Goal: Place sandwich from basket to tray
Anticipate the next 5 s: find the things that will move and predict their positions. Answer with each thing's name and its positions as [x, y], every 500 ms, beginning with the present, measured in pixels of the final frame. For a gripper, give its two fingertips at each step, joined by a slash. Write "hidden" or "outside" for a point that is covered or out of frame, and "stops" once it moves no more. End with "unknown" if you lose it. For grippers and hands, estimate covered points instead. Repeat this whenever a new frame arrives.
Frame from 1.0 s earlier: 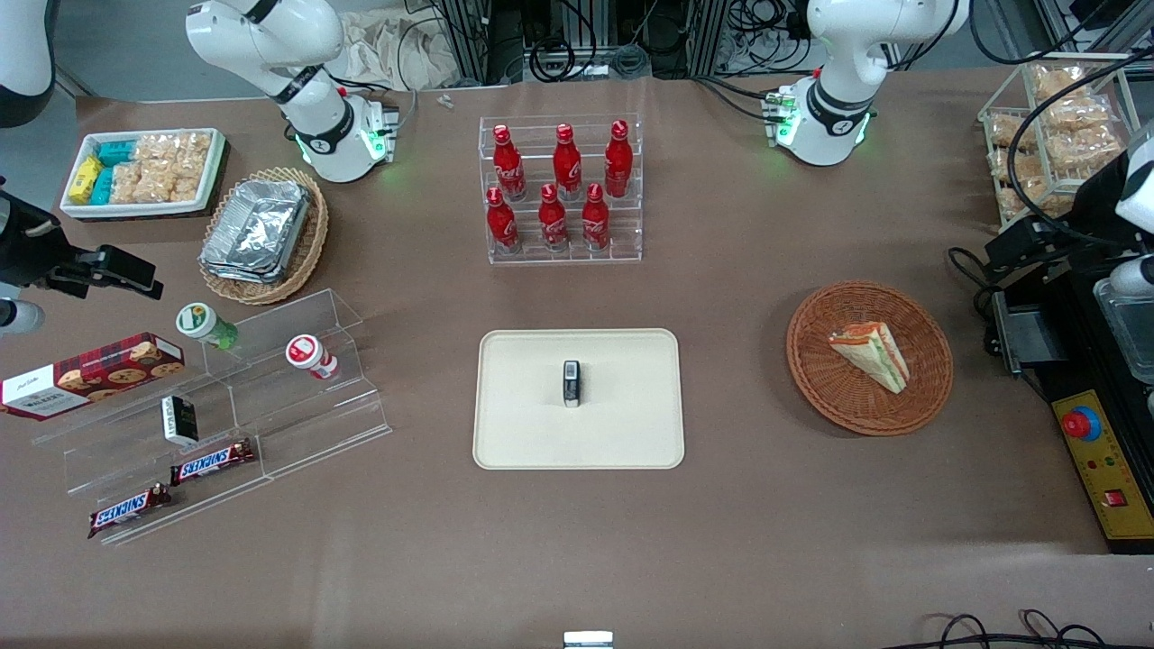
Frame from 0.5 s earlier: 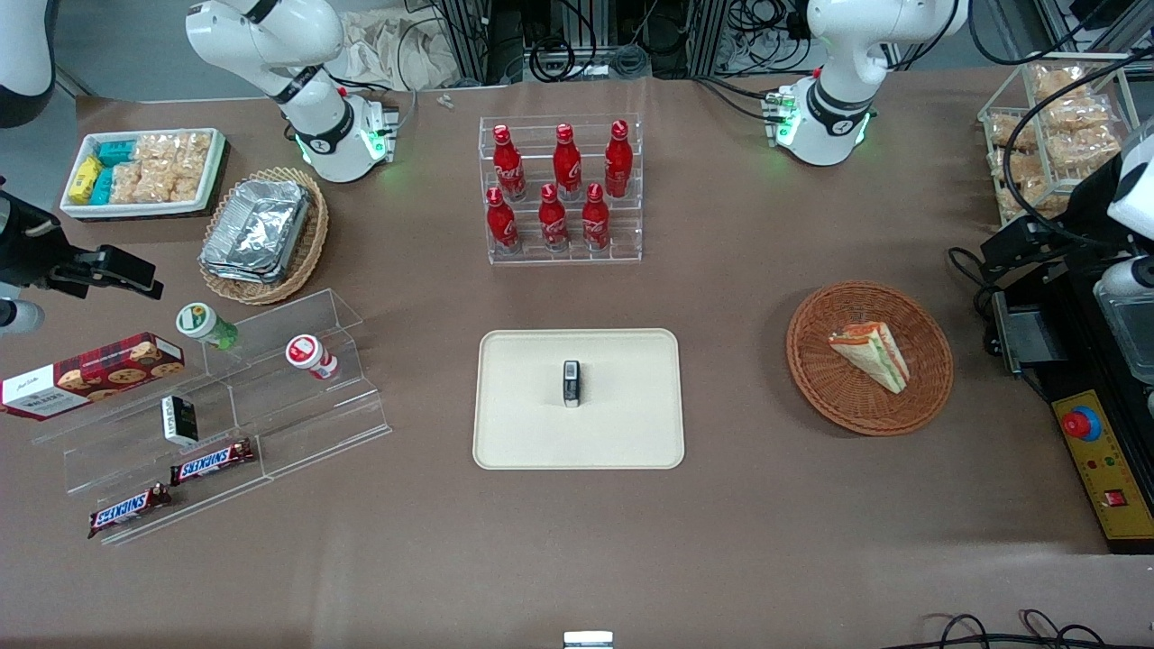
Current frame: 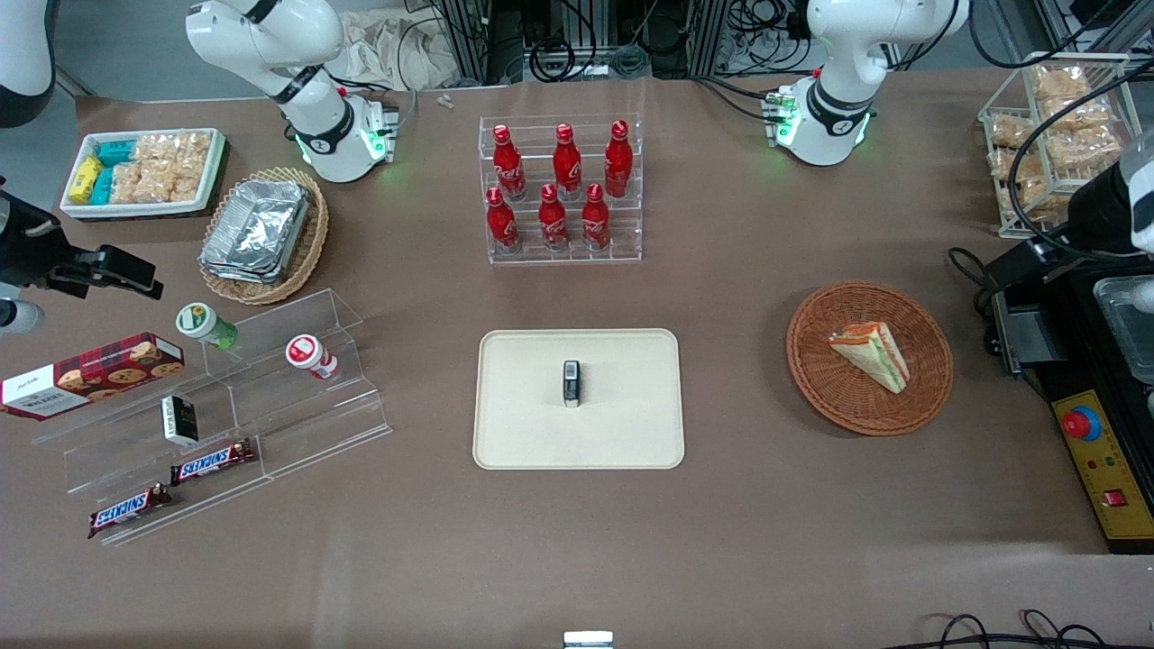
wrapped triangular sandwich: [873, 353] [873, 353] [873, 353] [873, 353] [873, 353] [873, 353] [886, 348] [862, 324] [754, 339] [673, 376] [648, 399]
gripper: [989, 290]/[1053, 264] [957, 319]/[995, 271] [887, 343]/[917, 301] [878, 338]/[911, 300] [866, 353]/[897, 318] [859, 358]/[885, 328] [876, 348]/[887, 337] [855, 306]/[865, 303] [745, 305]/[756, 305] [654, 345]/[664, 347] [630, 381]/[639, 383]

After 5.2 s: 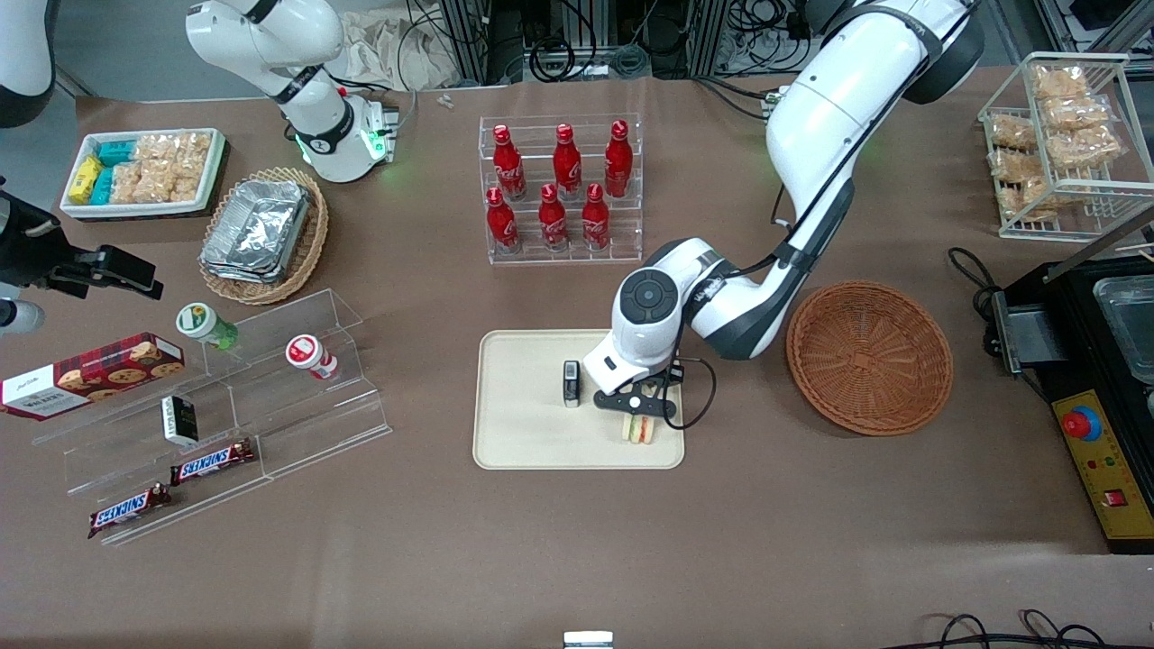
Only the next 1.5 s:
gripper: [635, 385]/[645, 387] [639, 386]/[648, 387] [629, 387]/[663, 389] [639, 372]/[696, 371]

